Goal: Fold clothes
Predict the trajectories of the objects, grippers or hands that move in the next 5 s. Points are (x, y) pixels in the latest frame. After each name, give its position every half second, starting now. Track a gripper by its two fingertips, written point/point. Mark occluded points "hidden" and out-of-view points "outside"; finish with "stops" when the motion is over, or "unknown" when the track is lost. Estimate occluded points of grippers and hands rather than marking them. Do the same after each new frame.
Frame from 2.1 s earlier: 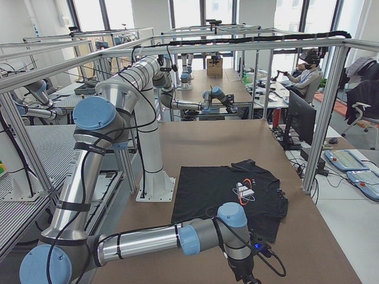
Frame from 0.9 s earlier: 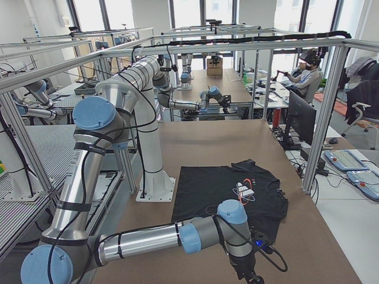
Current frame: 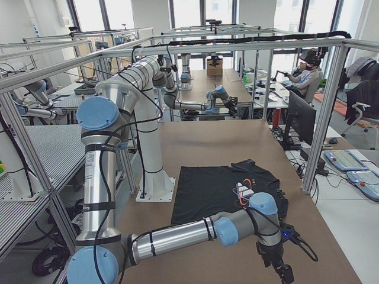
left gripper: (233, 118)/(235, 117) (238, 128)/(240, 127) (243, 136)/(245, 135) (246, 138)/(248, 137) (249, 140)/(251, 139) (249, 143)/(251, 142) (249, 146)/(251, 145) (249, 149)/(251, 148) stops
right gripper: (285, 283)/(292, 282) (282, 271)/(288, 268) (278, 258)/(284, 256) (274, 249)/(279, 246) (270, 239)/(274, 237) (270, 240)/(274, 237) (270, 241)/(274, 238) (269, 241)/(274, 239) (268, 241)/(271, 239) (266, 241)/(268, 240) (264, 238)/(266, 237)

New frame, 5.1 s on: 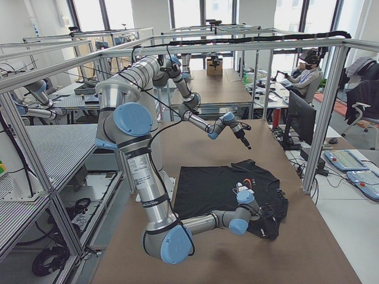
left gripper: (249, 150)/(251, 149) (249, 150)/(251, 149) (249, 150)/(251, 149) (249, 150)/(251, 149) (249, 150)/(251, 149) (249, 151)/(252, 149) (249, 151)/(252, 150) (250, 151)/(252, 150) (248, 154)/(251, 152) (244, 159)/(247, 157) (243, 162)/(245, 160)
right gripper: (264, 237)/(266, 236) (262, 226)/(264, 225) (261, 212)/(263, 211) (261, 201)/(262, 200) (260, 199)/(261, 198) (258, 197)/(260, 196) (257, 195)/(259, 194) (256, 194)/(258, 193) (255, 193)/(256, 192) stops

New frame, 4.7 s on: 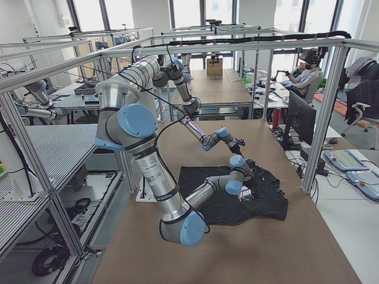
left gripper: (243, 162)/(245, 160) (244, 162)/(245, 161) (244, 161)/(245, 160) (244, 160)/(245, 159) (245, 159)/(246, 158) (247, 159)/(248, 159) (247, 165)/(248, 164) (248, 170)/(249, 169) (249, 173)/(251, 172) (251, 174)/(252, 174) (253, 174)/(254, 174)
right gripper: (253, 193)/(255, 192) (253, 193)/(255, 192) (252, 195)/(254, 194) (251, 197)/(253, 196) (250, 198)/(252, 197) (250, 199)/(252, 198) (250, 200)/(252, 199) stops

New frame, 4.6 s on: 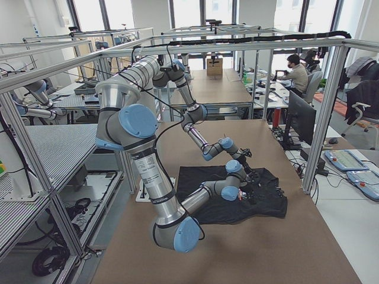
left gripper: (252, 175)/(253, 174) (253, 174)/(254, 173) (254, 173)/(256, 173) (256, 173)/(257, 172) (257, 172)/(258, 172) (258, 173)/(259, 173) (259, 175)/(261, 174) (257, 173)/(259, 171) (248, 168)/(251, 166) (233, 160)/(236, 159) (217, 153)/(220, 152)
right gripper: (250, 202)/(252, 201) (250, 202)/(251, 201) (249, 203)/(251, 202) (249, 203)/(251, 202) (249, 204)/(251, 202) (249, 204)/(251, 203) (249, 205)/(252, 203) (247, 205)/(251, 202) (240, 204)/(243, 202) (224, 204)/(228, 202) (209, 205)/(213, 202)

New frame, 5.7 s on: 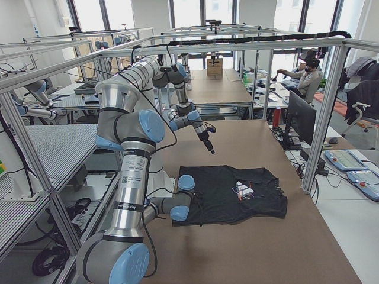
left gripper: (212, 154)/(215, 153) (212, 154)/(214, 153) (212, 155)/(215, 153) (212, 155)/(215, 154) (212, 155)/(215, 154) (212, 155)/(215, 154) (210, 156)/(212, 155) (204, 157)/(207, 156) (196, 160)/(199, 158) (190, 163)/(193, 162) (185, 166)/(188, 165)
right gripper: (189, 217)/(193, 214) (183, 220)/(186, 218) (181, 222)/(183, 220) (178, 223)/(180, 222) (177, 223)/(179, 222) (177, 220)/(178, 219) (179, 216)/(181, 215) (184, 211)/(185, 210) (185, 210)/(187, 209) stops

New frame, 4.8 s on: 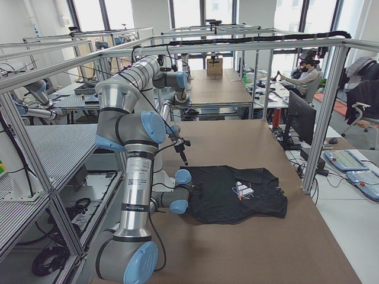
black printed T-shirt: (230, 194) (230, 194) (230, 194) (230, 194) (230, 192) (226, 191) (218, 190) (210, 189) (215, 189) (220, 189) (226, 189)
left gripper: (185, 166)/(188, 164) (184, 166)/(186, 165) (182, 167)/(185, 166) (182, 166)/(183, 166) (185, 159)/(186, 158) (185, 152)/(186, 151) (182, 145)/(184, 145) (180, 139)/(181, 138) (187, 139)/(188, 139) (196, 140)/(197, 139) (204, 141)/(205, 140)
right gripper: (186, 209)/(188, 208) (186, 209)/(188, 208) (186, 209)/(188, 208) (186, 208)/(188, 207) (186, 205)/(187, 203) (184, 201)/(185, 200) (180, 197)/(182, 196) (177, 193)/(179, 192) (186, 193)/(188, 192) (197, 194)/(199, 192) (208, 194)/(210, 193)

